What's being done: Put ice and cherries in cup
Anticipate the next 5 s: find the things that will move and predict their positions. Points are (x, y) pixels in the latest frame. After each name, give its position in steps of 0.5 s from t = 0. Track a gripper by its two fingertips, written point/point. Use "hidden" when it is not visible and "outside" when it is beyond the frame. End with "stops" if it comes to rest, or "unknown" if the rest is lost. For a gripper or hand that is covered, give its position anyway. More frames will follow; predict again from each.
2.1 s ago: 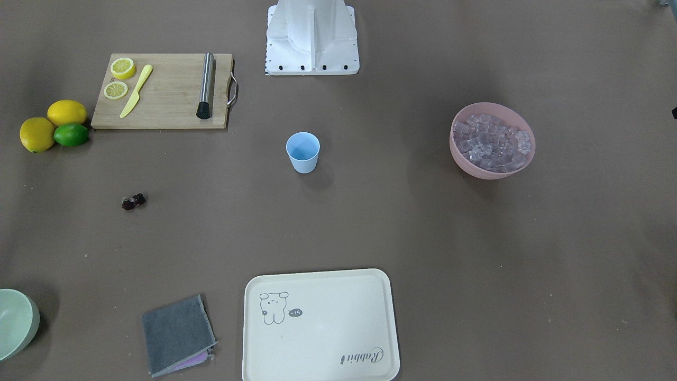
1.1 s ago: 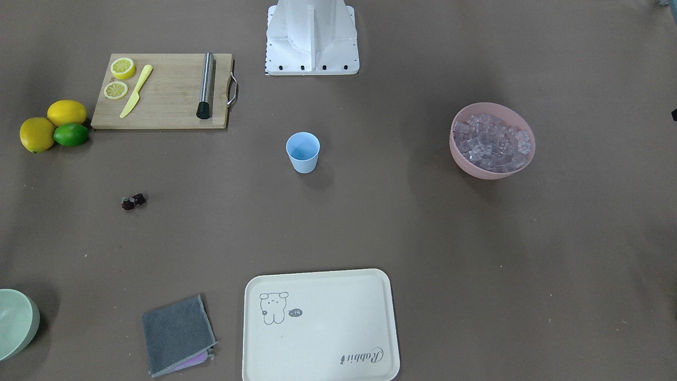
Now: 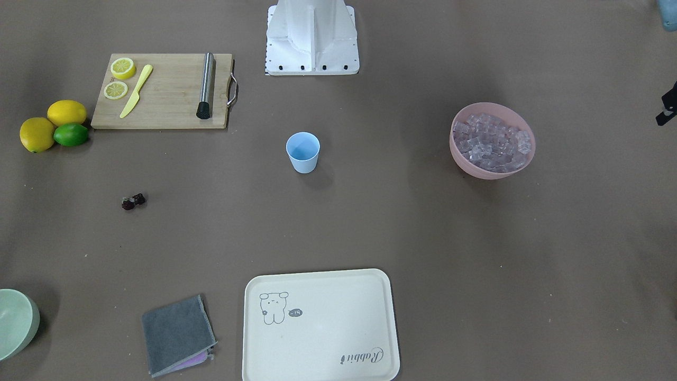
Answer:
robot's left gripper: outside/(661, 123) outside/(636, 117) (619, 132)/(577, 122) (565, 140)/(526, 133) (530, 143)/(494, 135) (507, 150)/(475, 141) (498, 157)/(469, 147) (494, 157)/(466, 147) (493, 155)/(465, 145) (497, 157)/(469, 147) (495, 157)/(470, 149)

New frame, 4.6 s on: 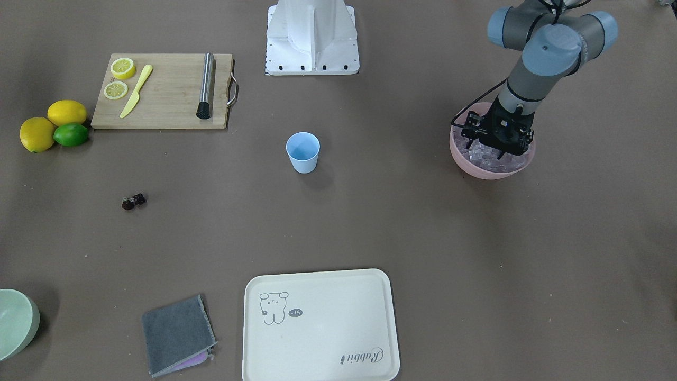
robot's left gripper: (497, 157)/(469, 147) (493, 157)/(471, 150) (485, 156)/(473, 152) (478, 152)/(478, 152) (481, 146)/(480, 146) (493, 154)/(473, 147) (499, 156)/(467, 146) (497, 159)/(466, 148) (496, 160)/(466, 151) (489, 160)/(470, 154) (489, 159)/(469, 153)

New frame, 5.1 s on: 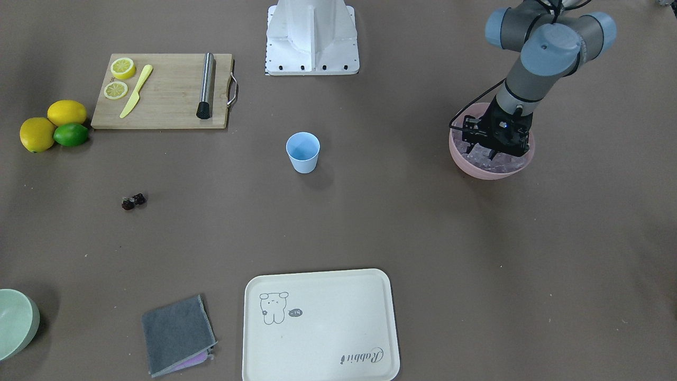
clear ice cube: (479, 155) (484, 146) (473, 139) (430, 134) (373, 132) (323, 133) (307, 138) (301, 157) hidden hidden hidden
robot's left gripper: (489, 158)/(470, 152) (495, 148)/(475, 142) (493, 141)/(473, 134) (449, 137)/(428, 129) (378, 131)/(358, 125) (328, 133)/(308, 128) (318, 134)/(297, 129) (319, 132)/(292, 126) (341, 127)/(308, 119) (414, 122)/(381, 115) (484, 117)/(458, 114)

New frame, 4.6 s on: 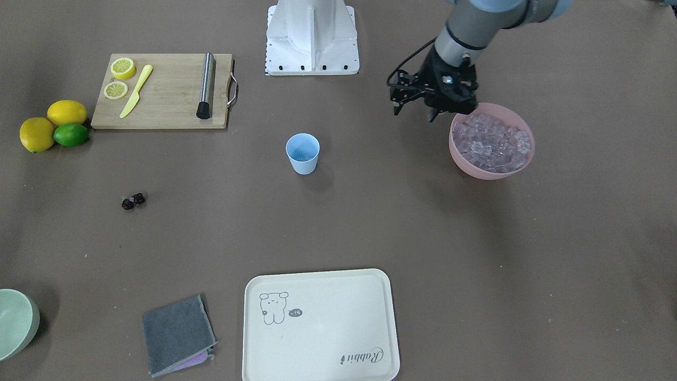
clear ice cube: (463, 131) (463, 131) (463, 131) (463, 131) (465, 133) (466, 135) (468, 137) (466, 136) (436, 132) (398, 134) (357, 143)
robot's left gripper: (427, 121)/(395, 114) (486, 118)/(461, 116) (481, 129)/(461, 131) (481, 133)/(462, 136) (480, 134)/(462, 138) (478, 135)/(460, 138) (474, 136)/(463, 138) (471, 134)/(464, 136) (457, 125)/(450, 126) (399, 134)/(390, 135) (349, 145)/(340, 146)
robot's right gripper: outside outside outside outside outside outside outside outside outside (12, 140)/outside (49, 148)/(6, 167)

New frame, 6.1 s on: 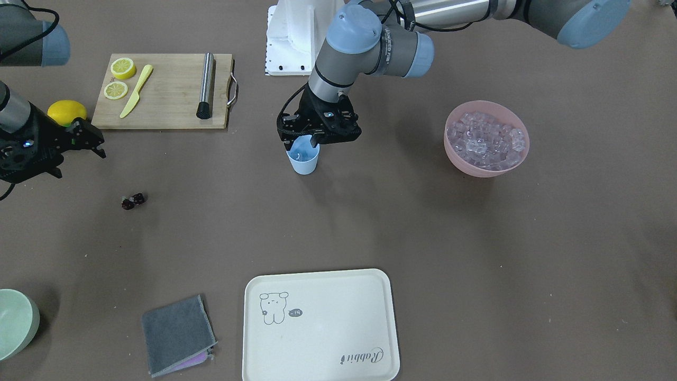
pair of dark cherries: (133, 201) (133, 201) (133, 201) (133, 201) (132, 199) (148, 192) (205, 170) (263, 149) (293, 142) (298, 147) (304, 153)
robot's left gripper: (310, 147)/(290, 149) (322, 134)/(287, 138) (362, 126)/(327, 128) (385, 129)/(350, 131) (388, 130)/(353, 132) (461, 132)/(425, 130) (552, 140)/(513, 134) (574, 147)/(535, 139) (574, 149)/(534, 141) (573, 150)/(534, 143) (588, 153)/(548, 146)
robot's right gripper: (103, 156)/(62, 175) (128, 176)/(90, 194) (136, 193)/(108, 208) (132, 194)/(119, 202) (120, 200)/(120, 201) (143, 182)/(143, 182) (229, 146)/(228, 146) (285, 129)/(285, 129) (292, 135)/(292, 135) (299, 136)/(298, 137) (296, 144)/(261, 150)

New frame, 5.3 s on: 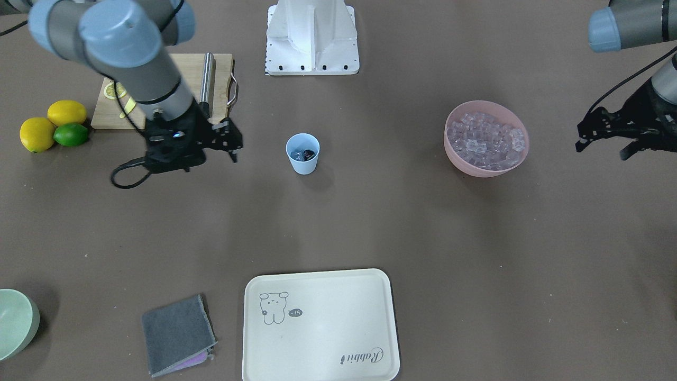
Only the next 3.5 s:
robot's left gripper: (621, 157)/(579, 149) (675, 141)/(631, 134) outside/(638, 129) outside/(659, 122) outside/(662, 123) outside/(672, 122) outside outside
robot's right gripper: (234, 160)/(190, 169) (64, 173)/(14, 188) outside outside outside outside outside outside

